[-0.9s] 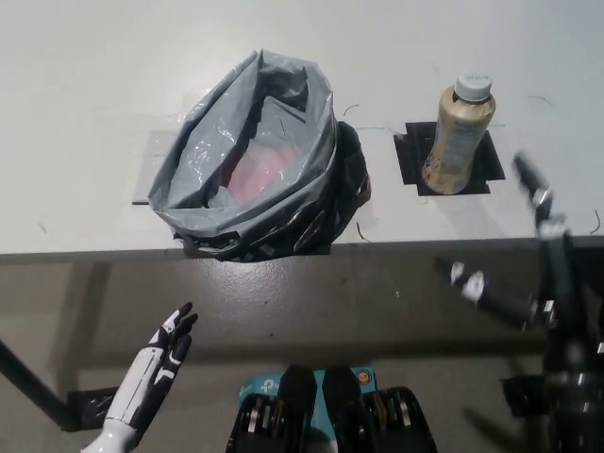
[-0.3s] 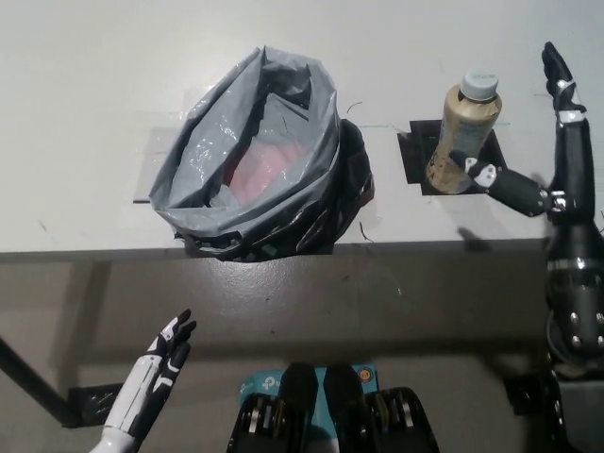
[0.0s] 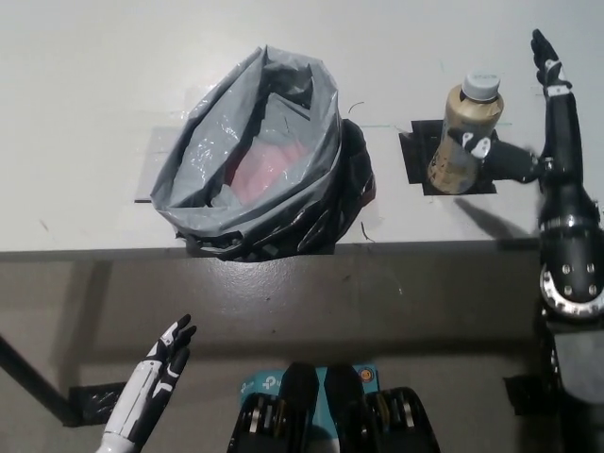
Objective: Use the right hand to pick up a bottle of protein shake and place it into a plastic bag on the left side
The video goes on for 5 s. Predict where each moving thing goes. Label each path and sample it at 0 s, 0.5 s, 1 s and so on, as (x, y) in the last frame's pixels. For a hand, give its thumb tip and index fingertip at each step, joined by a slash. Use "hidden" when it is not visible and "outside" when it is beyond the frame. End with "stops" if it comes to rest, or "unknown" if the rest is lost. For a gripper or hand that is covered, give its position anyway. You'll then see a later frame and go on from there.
tan protein shake bottle: (462, 135) (462, 135) (457, 131) (450, 127) (446, 127) (456, 125) (471, 103) (459, 47) hidden (184, 69) (219, 142)
left hand: (186, 349)/(188, 315) (185, 348)/(188, 314) (182, 345)/(186, 311) (177, 341)/(180, 306) (174, 341)/(176, 305) (175, 336)/(177, 299) (176, 336)/(177, 299) (176, 338)/(178, 301) (178, 337)/(180, 300) (179, 334)/(182, 297) (182, 331)/(185, 293)
right hand: (449, 132)/(536, 30) (444, 101)/(527, 5) (415, 103)/(491, 14) (409, 96)/(483, 12) (407, 136)/(426, 104) (421, 141)/(420, 131) (436, 112)/(441, 94) (379, 52)/(380, 30) (206, 32)/(191, 3) (198, 106)/(167, 29) (230, 175)/(198, 91)

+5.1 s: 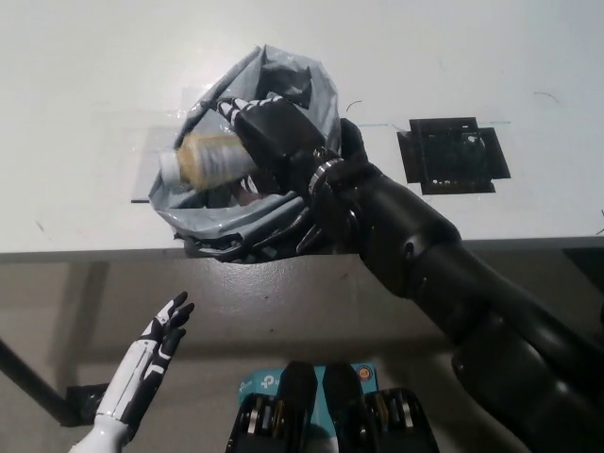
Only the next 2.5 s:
tan protein shake bottle: (226, 157) (242, 165) stops
left hand: (183, 330)/(186, 293) (182, 341)/(184, 304) (181, 344)/(184, 307) (181, 334)/(183, 296) (177, 327)/(179, 288) (171, 310)/(167, 271)
right hand: (236, 189)/(204, 104) (207, 189)/(175, 93) (167, 69)/(212, 0) (346, 37)/(452, 0) (424, 261)/(502, 140) (424, 342)/(475, 234)

